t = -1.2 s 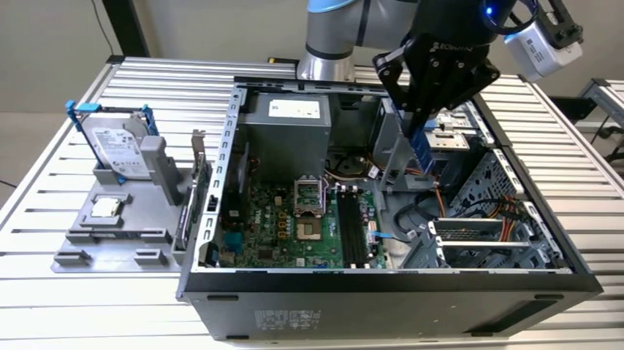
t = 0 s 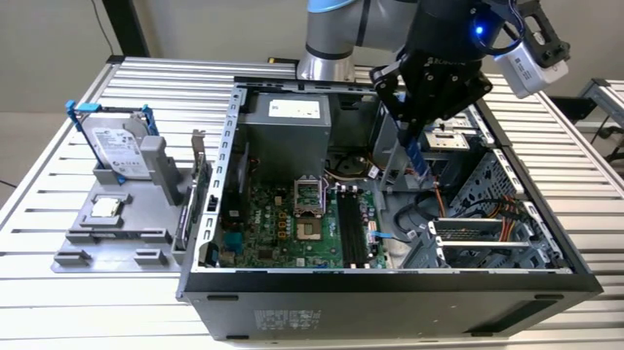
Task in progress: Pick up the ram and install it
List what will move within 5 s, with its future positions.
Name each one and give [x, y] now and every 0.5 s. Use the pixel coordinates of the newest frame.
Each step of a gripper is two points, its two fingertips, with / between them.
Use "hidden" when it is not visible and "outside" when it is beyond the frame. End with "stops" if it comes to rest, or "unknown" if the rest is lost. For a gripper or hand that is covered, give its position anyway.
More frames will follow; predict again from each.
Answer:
blue RAM stick: [409, 144] [408, 146] [407, 148] [407, 150] [407, 151] [407, 151] [405, 154] [403, 157] [401, 160] [399, 164] [399, 165]
gripper: [406, 141]/[406, 141] [405, 144]/[405, 144] [404, 147]/[404, 147] [404, 148]/[404, 148] [403, 148]/[403, 148] [404, 148]/[404, 148] [402, 151]/[402, 151] [400, 155]/[400, 155] [398, 159]/[398, 159] stops

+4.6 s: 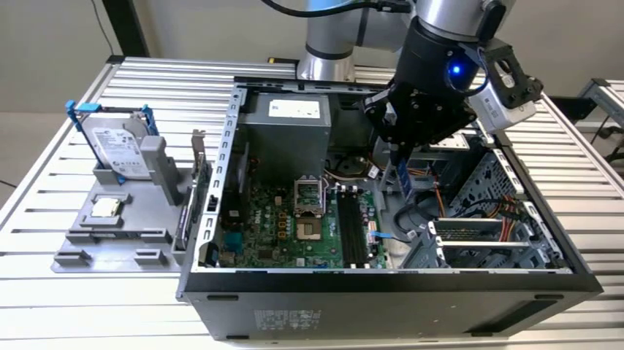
blue RAM stick: [399, 164] [399, 166] [397, 170] [396, 174] [395, 176] [394, 179] [393, 181] [393, 184] [392, 186] [390, 190] [388, 194]
gripper: [398, 161]/[398, 161] [397, 162]/[397, 162] [395, 166]/[395, 166] [394, 169]/[394, 169] [393, 173]/[393, 173] [392, 177]/[392, 177] [391, 180]/[391, 180] [391, 180]/[391, 180] [390, 182]/[390, 182] [389, 186]/[389, 186] [387, 189]/[387, 189]

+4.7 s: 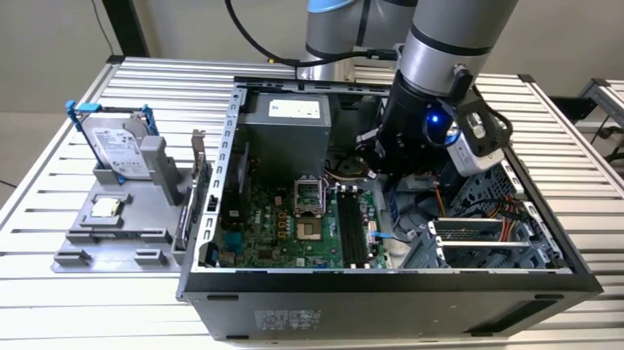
blue RAM stick: [389, 192] [387, 195] [386, 198] [385, 201] [384, 203] [382, 205] [380, 208] [377, 210] [375, 212] stops
gripper: [388, 187]/[388, 187] [386, 191]/[386, 191] [385, 195]/[385, 195] [384, 198]/[384, 198] [383, 200]/[383, 200] [382, 203]/[382, 203] [379, 205]/[379, 205] [376, 207]/[376, 207] [374, 211]/[374, 211] stops

